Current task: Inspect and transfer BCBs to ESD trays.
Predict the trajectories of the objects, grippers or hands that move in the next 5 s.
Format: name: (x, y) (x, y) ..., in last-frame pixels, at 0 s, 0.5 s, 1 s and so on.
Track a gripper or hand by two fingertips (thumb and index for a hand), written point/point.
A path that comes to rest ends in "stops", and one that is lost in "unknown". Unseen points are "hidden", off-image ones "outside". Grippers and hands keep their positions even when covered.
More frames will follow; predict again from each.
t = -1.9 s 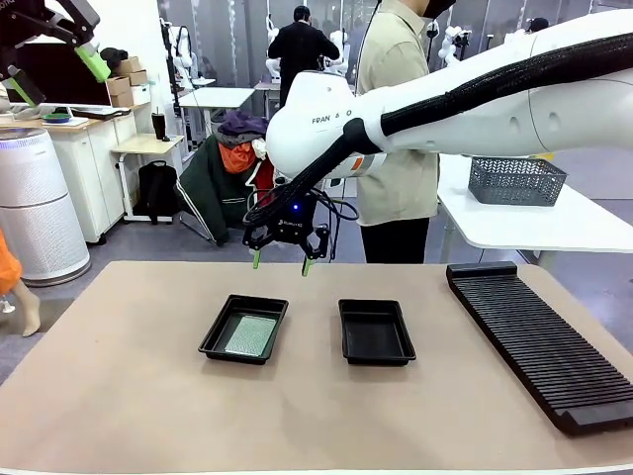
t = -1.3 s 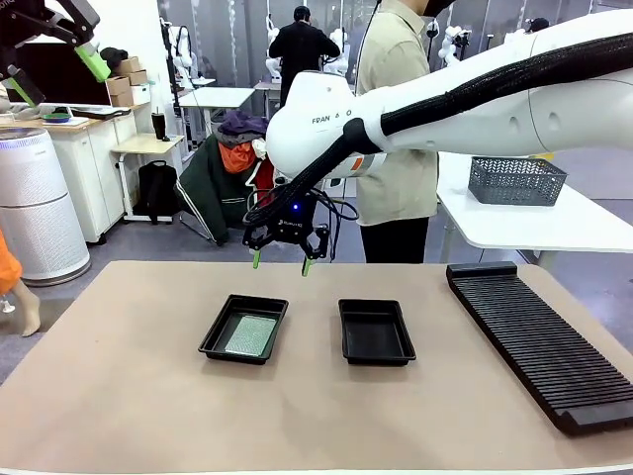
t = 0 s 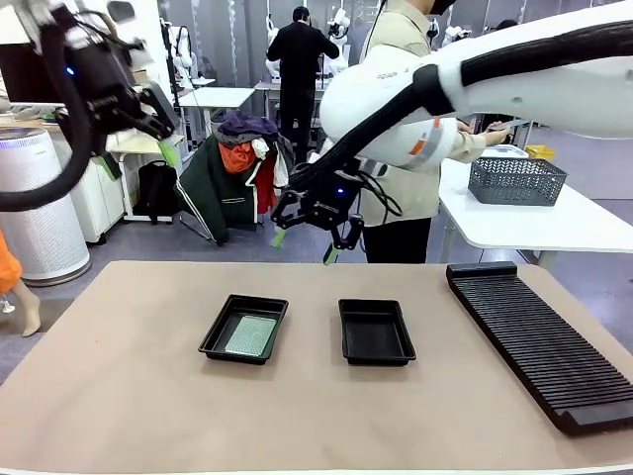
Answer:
green circuit board: (510, 124) hidden hidden hidden hidden (517, 234) (525, 303) stops
hand on the left: (504, 129)/(511, 130) outside outside outside (352, 213)/(348, 224) (342, 227)/(338, 237) (339, 224)/(335, 235) (339, 224)/(335, 235) (339, 225)/(336, 236) (340, 233)/(337, 241) outside
hand on the right: (469, 127)/(475, 131) outside outside outside outside (518, 217)/(525, 225) (525, 286)/(535, 294) (521, 284)/(530, 293) (517, 279)/(529, 288) (491, 234)/(507, 243) (445, 219)/(451, 226)
robot's left gripper: (176, 170)/(125, 182) (216, 217)/(170, 223) (229, 249)/(186, 251) (236, 279)/(196, 276) (240, 301)/(201, 298) (238, 316)/(199, 314) (235, 321)/(204, 320) (226, 324)/(209, 322) (219, 322)/(218, 322) (219, 322)/(218, 322) (223, 317)/(222, 317)
robot's right gripper: (325, 262)/(281, 244) (344, 274)/(302, 251) stops

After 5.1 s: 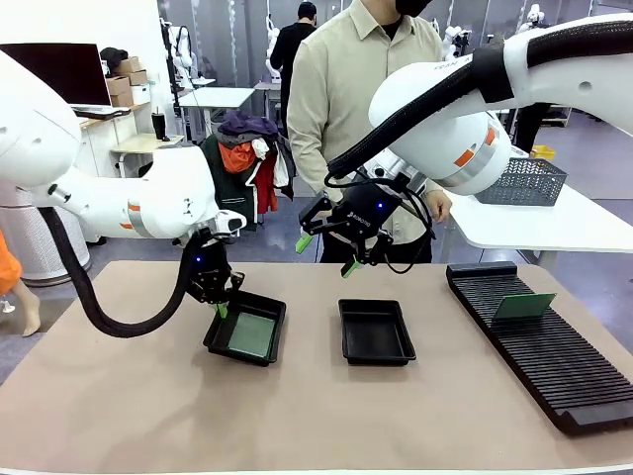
black ESD tray: (245, 328) (243, 327) (242, 327) (215, 325) (168, 325) (130, 326) (110, 329) stops
green circuit board: (251, 334) (250, 334) (249, 334) (224, 332) (178, 331) (140, 332) (120, 335) stops
hand on the right: (435, 216)/(440, 223) outside outside (516, 175)/(527, 181) outside outside (518, 121)/(525, 132) outside outside outside outside
robot's left gripper: (222, 316)/(221, 316) (217, 315)/(216, 315) (219, 316)/(217, 316) (201, 318)/(201, 318) (149, 318)/(148, 319) (105, 322)/(104, 322) (90, 324)/(89, 324) (92, 328)/(91, 328) (96, 326)/(86, 329) (93, 316)/(66, 324) (81, 287)/(37, 293)

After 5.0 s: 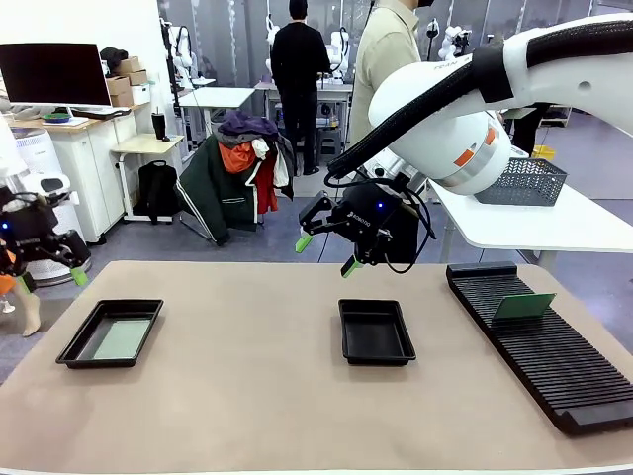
hand on the left: outside (504, 118)/(511, 121) (502, 118)/(509, 122) (502, 119)/(508, 123) (501, 120)/(507, 124) outside outside outside (501, 126)/(508, 127) (491, 124)/(499, 128) (465, 129)/(474, 140)
robot's left gripper: (81, 287)/(37, 293) (74, 265)/(25, 267) stops
robot's right gripper: (341, 273)/(299, 250) (341, 273)/(299, 250) (341, 273)/(299, 250) (341, 273)/(299, 250) (341, 273)/(299, 250) (341, 273)/(299, 250) (368, 253)/(324, 232) (478, 216)/(439, 205) (589, 182)/(573, 185) outside outside

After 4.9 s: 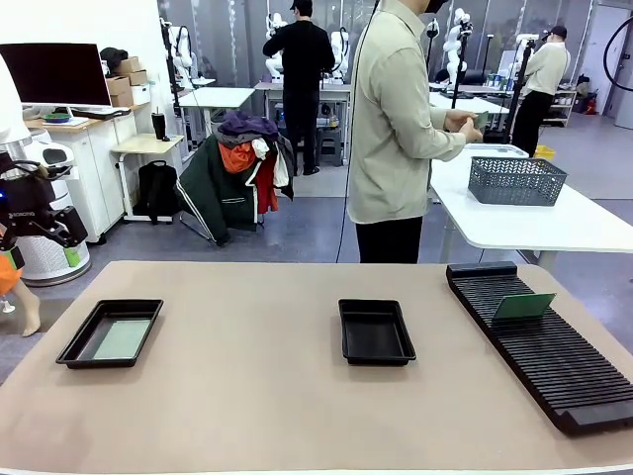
hand on the left: (471, 120)/(481, 132) (444, 165)/(448, 174) (420, 210)/(417, 221) (402, 214)/(399, 224) (383, 219)/(381, 228) (374, 220)/(370, 229) (382, 217)/(377, 226) (392, 219)/(389, 229) (398, 229)/(394, 238) (403, 240)/(398, 249) (410, 233)/(406, 242)
hand on the right: (468, 117)/(477, 118) (478, 132)/(490, 129) (475, 154)/(485, 154) outside outside outside outside outside outside outside outside
robot's right gripper: outside outside outside outside (589, 181)/(630, 211) (563, 217)/(596, 248) (543, 247)/(572, 278) (529, 265)/(555, 296) (524, 282)/(548, 311) (522, 291)/(545, 320) (520, 290)/(544, 320)

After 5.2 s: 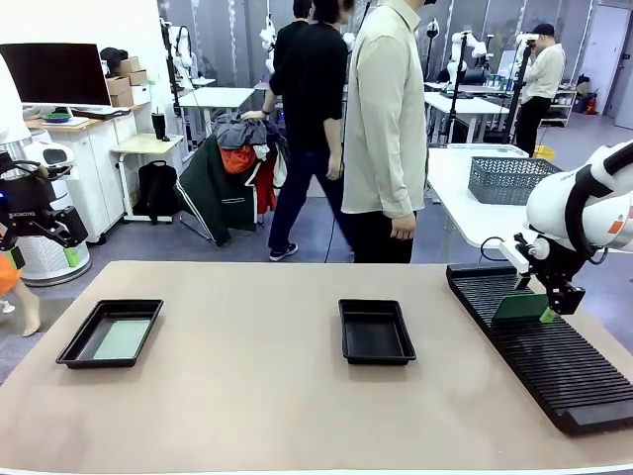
green circuit board: (523, 307) (523, 307) (523, 307) (523, 307) (523, 307) (523, 307) (527, 291) (564, 252) (601, 224) (613, 214) (611, 216)
hand on the left: (413, 230)/(409, 239) (424, 222)/(419, 232) (422, 220)/(416, 231) (415, 219)/(402, 234) (418, 215)/(407, 231) (415, 216)/(403, 231) (417, 219)/(403, 229) (414, 217)/(400, 233) stops
robot's right gripper: (520, 290)/(544, 320) (520, 294)/(540, 319) (523, 297)/(537, 316) (524, 302)/(532, 314) (525, 306)/(528, 311) (527, 307)/(527, 308) (532, 290)/(532, 291) (569, 252)/(569, 253) (612, 225)/(614, 225) (619, 217)/(620, 218) (618, 218)/(620, 219)

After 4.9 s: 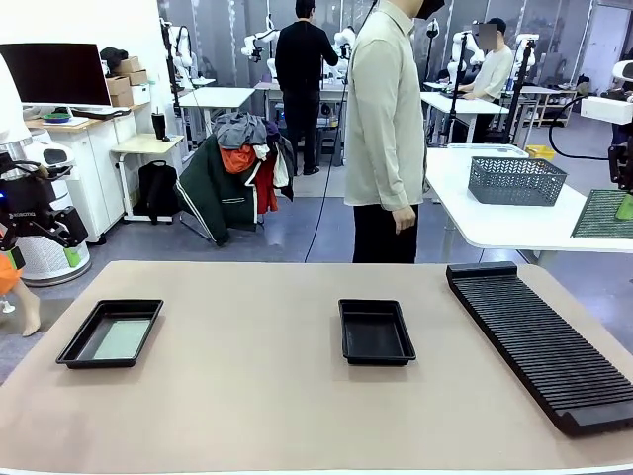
green circuit board: (613, 215) (601, 223) (560, 229) (493, 230) (432, 257) (389, 285) (381, 303) (373, 320) (370, 325) stops
hand on the left: (413, 220)/(398, 234) (416, 223)/(400, 235) (418, 228)/(401, 238) (416, 234)/(399, 242) (416, 234)/(399, 242) (417, 236)/(402, 247) (416, 238)/(402, 249) (416, 240)/(402, 251) (414, 239)/(400, 247) stops
robot's right gripper: (618, 218)/(620, 219) (617, 221)/(618, 222) (562, 235)/(563, 235) (486, 235)/(485, 234) (429, 261)/(428, 260) (385, 289)/(385, 288) (370, 313)/(369, 312) (369, 326)/(368, 325) (365, 329)/(364, 329) stops

